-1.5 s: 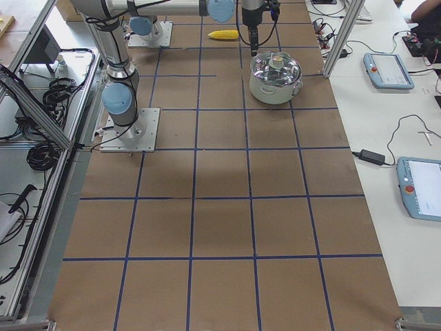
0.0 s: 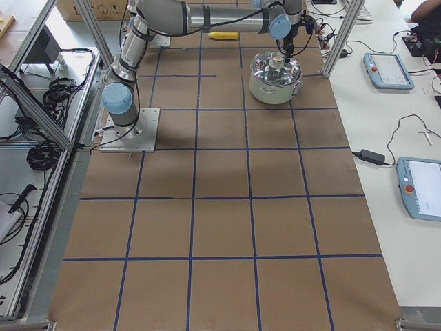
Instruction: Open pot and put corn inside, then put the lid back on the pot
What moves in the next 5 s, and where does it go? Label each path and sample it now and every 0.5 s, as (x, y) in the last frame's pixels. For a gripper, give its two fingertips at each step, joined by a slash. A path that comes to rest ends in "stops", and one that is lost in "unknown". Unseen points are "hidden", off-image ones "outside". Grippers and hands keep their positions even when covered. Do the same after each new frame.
glass pot lid: (276, 68) (276, 68) (276, 68) (276, 68) (276, 68) (274, 67) (269, 64) (263, 60) (256, 57) (246, 55) (241, 54)
robot's left gripper: outside outside outside outside outside (236, 0)/(235, 9) (232, 6)/(231, 15) (229, 18)/(228, 26) (230, 28)/(229, 35) (233, 32)/(231, 40) (233, 35)/(233, 38)
robot's right gripper: (286, 51)/(287, 63) (279, 55)/(282, 66) (279, 57)/(281, 69) (279, 58)/(281, 68) (278, 61)/(280, 68) (279, 59)/(281, 65) (286, 51)/(288, 58) (277, 50)/(278, 57) (254, 53)/(255, 60) (248, 46)/(248, 54) (246, 43)/(246, 51)

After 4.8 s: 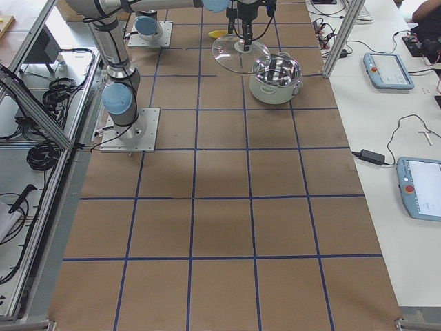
glass pot lid: (241, 54) (241, 54) (241, 54) (241, 55) (241, 55) (241, 55) (241, 55) (241, 56) (241, 56) (242, 56) (253, 58)
yellow corn cob: (224, 34) (234, 31) (244, 28) (255, 33) (266, 42) (277, 51) (279, 55) (280, 58) (277, 68) (273, 80) (273, 80)
robot's left gripper: (232, 34)/(231, 40) (238, 34)/(237, 36) (253, 28)/(253, 31) (275, 35)/(275, 37) (286, 46)/(286, 48) (287, 51)/(287, 54) (288, 54)/(289, 57) (289, 58)/(289, 60) (289, 56)/(289, 63) (288, 50)/(289, 59) (281, 34)/(282, 43)
robot's right gripper: (246, 44)/(247, 51) (246, 44)/(246, 51) (245, 44)/(246, 52) (245, 45)/(246, 52) (246, 45)/(247, 53) (246, 45)/(247, 52) (246, 46)/(247, 53) (246, 46)/(247, 53) (246, 46)/(247, 54) (246, 46)/(247, 53) (257, 47)/(259, 54)

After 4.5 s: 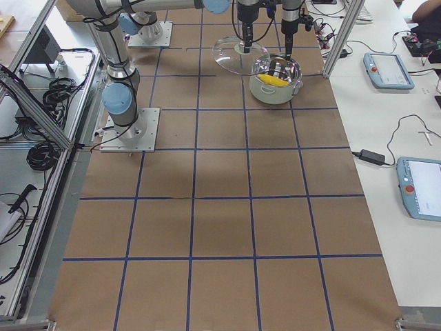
glass pot lid: (241, 56) (252, 58) (263, 61) (273, 64) (281, 67) stops
robot's left gripper: (289, 50)/(289, 60) (282, 35)/(282, 44) (266, 8)/(267, 16) outside/(252, 4) outside stops
robot's right gripper: (246, 46)/(247, 53) (257, 47)/(258, 54) (267, 50)/(269, 57) (279, 54)/(281, 60) (286, 58)/(289, 65) (287, 60)/(289, 66) (284, 60)/(287, 66) (283, 60)/(286, 66) stops

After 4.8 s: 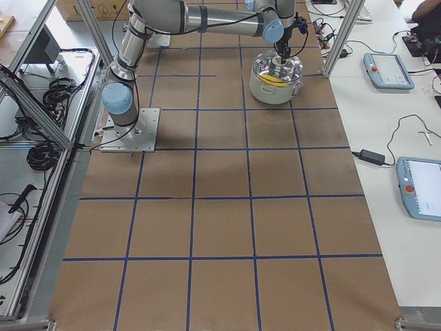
robot's right gripper: (280, 58)/(283, 64) (281, 59)/(284, 65) (280, 60)/(283, 66) (279, 61)/(282, 67) (279, 60)/(282, 68) (282, 56)/(288, 67) (288, 50)/(293, 61) (280, 44)/(285, 56) (256, 39)/(258, 54) (234, 42)/(235, 56) (231, 43)/(232, 57)

